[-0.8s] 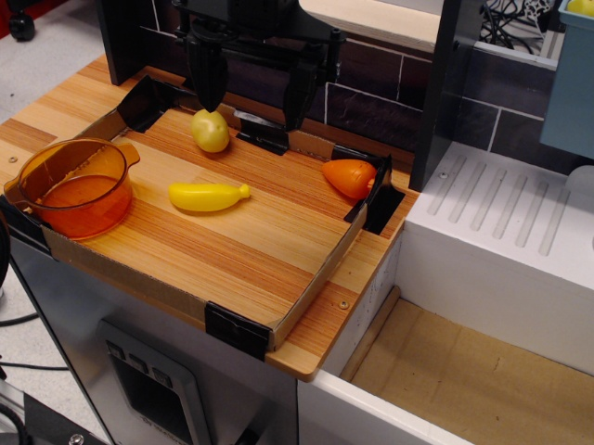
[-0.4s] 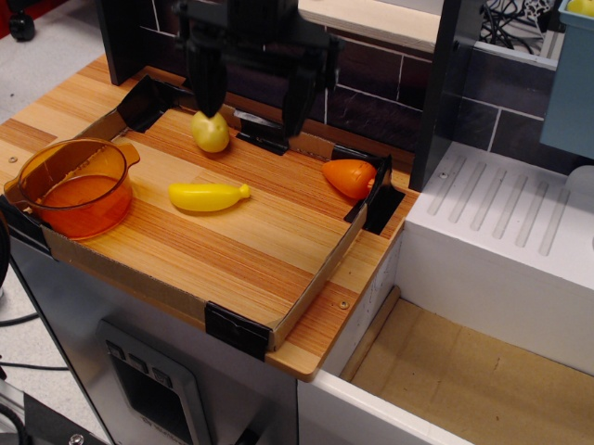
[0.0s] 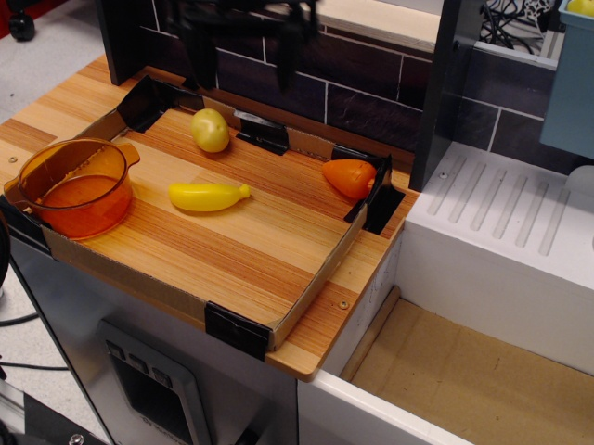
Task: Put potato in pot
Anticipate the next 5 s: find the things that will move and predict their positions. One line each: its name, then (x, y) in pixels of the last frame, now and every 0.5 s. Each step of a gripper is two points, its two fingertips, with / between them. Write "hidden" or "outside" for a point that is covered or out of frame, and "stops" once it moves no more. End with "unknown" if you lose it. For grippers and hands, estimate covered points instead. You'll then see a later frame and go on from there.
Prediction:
yellow-green toy potato: (210, 131) (210, 131) (210, 131) (210, 131) (207, 130) (205, 101) (139, 72) (71, 81) (61, 132) (90, 186) (97, 190)
black robot gripper: (206, 88)/(284, 92) (175, 95)/(244, 94) (160, 109)/(221, 105) (169, 118)/(228, 118) (178, 134)/(229, 136) (180, 115)/(229, 115) (116, 88)/(166, 82) (50, 95)/(100, 93) (42, 145)/(90, 148) (42, 161)/(98, 162) (34, 123)/(98, 120)

